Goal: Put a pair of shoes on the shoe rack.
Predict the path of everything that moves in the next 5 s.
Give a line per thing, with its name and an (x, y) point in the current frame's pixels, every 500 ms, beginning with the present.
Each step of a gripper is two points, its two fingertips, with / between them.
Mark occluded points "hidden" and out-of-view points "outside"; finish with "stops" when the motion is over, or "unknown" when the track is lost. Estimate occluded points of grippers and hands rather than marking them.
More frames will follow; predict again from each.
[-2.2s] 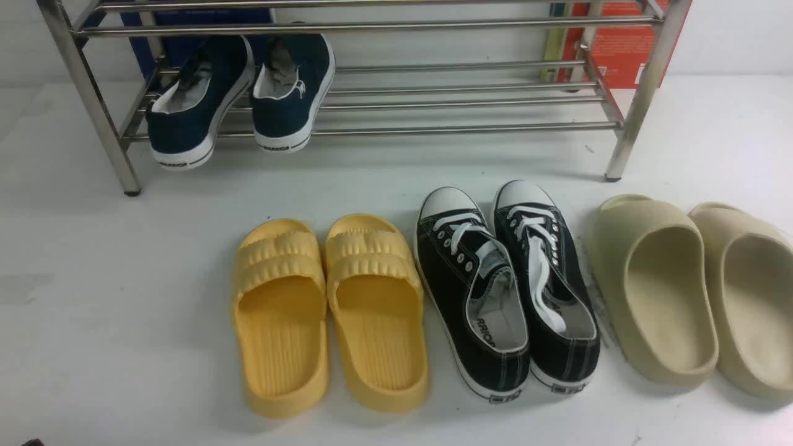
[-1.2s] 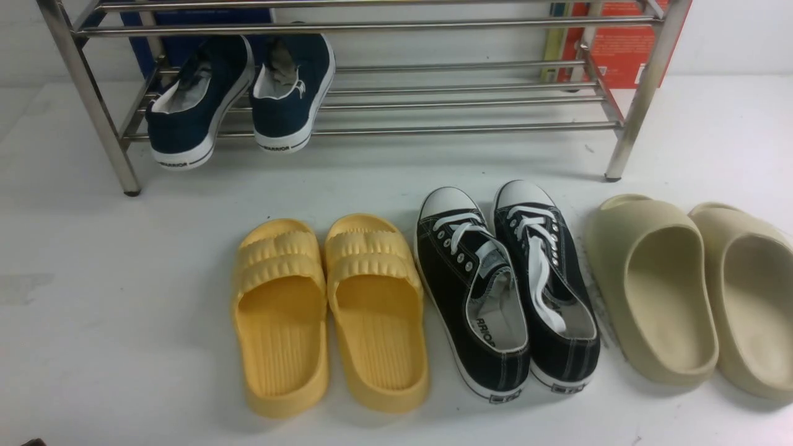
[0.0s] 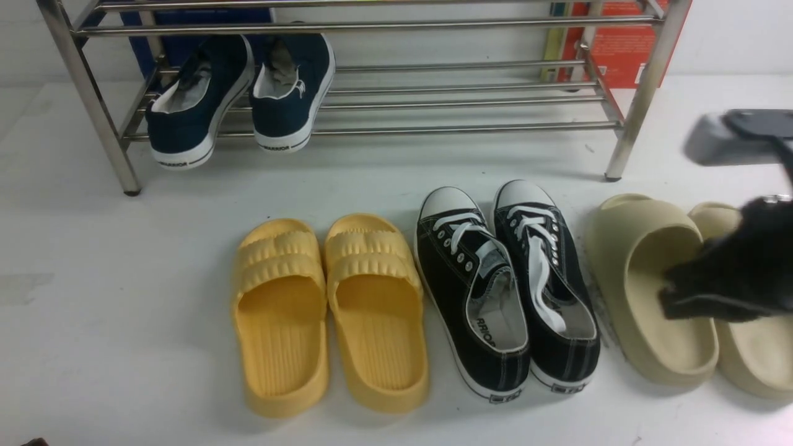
black canvas sneaker: (472, 295) (472, 294) (473, 294) (473, 294) (452, 195) (436, 135) (426, 120) (424, 104) (429, 89) (431, 92) (431, 99)
robot's right gripper: (658, 307)/(665, 306) (466, 355)/(510, 316) (470, 369)/(481, 359) (462, 344)/(464, 343) (436, 235)/(439, 233) (419, 169)/(421, 168) (403, 155)/(405, 153) (408, 130)/(410, 128) (415, 110)/(418, 107) (412, 107)/(423, 100) (406, 90)/(427, 74)

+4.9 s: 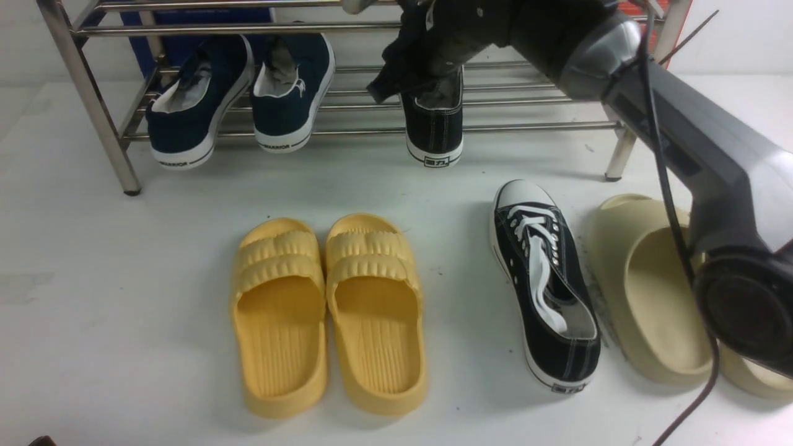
black canvas sneaker: (545, 286) (545, 286) (545, 286) (545, 286) (541, 289) (536, 278) (567, 208) (592, 192) (552, 137) (546, 104) (539, 90)
robot's right gripper: (399, 81)/(420, 65) (430, 41)/(445, 35) (639, 289)/(660, 284) (573, 320)/(621, 316) (594, 338)/(597, 338) (611, 269)/(614, 269) (629, 200)/(631, 200) (671, 201)/(675, 202) (611, 153)/(614, 154) (580, 125)/(582, 126) (584, 111)/(587, 113)

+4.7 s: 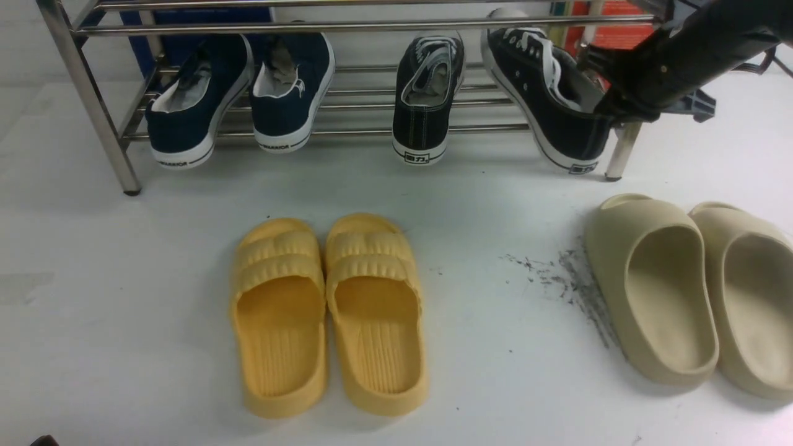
black canvas sneaker: (548, 93) (532, 89) (520, 85) (517, 83) (519, 82) (523, 87) (528, 90) (517, 95) (508, 98) stops
robot's right gripper: (597, 116)/(600, 117) (565, 116)/(567, 118) (556, 111)/(559, 113) (555, 105)/(560, 107) (566, 93)/(571, 95) (572, 83)/(575, 84) (561, 81)/(563, 82) (531, 80)/(545, 87) (550, 96)/(582, 99) (525, 184)/(525, 184) (520, 148)/(521, 148)

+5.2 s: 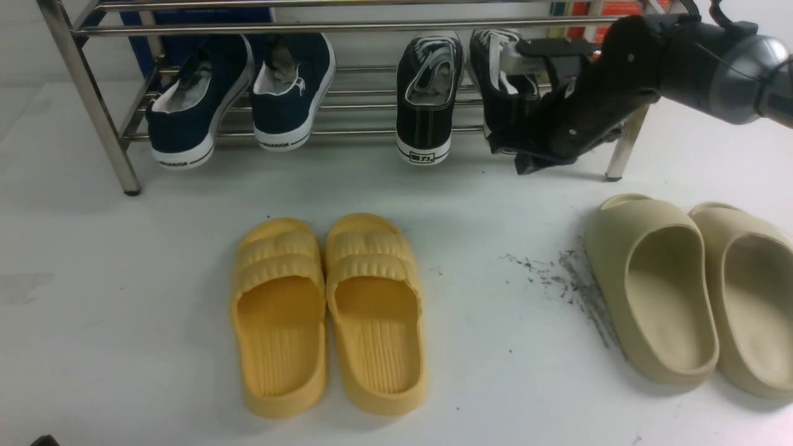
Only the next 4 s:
robot's right gripper: (520, 168)/(522, 168) (426, 188)/(428, 188) (512, 222)/(514, 221) (732, 228)/(736, 227) outside outside stops

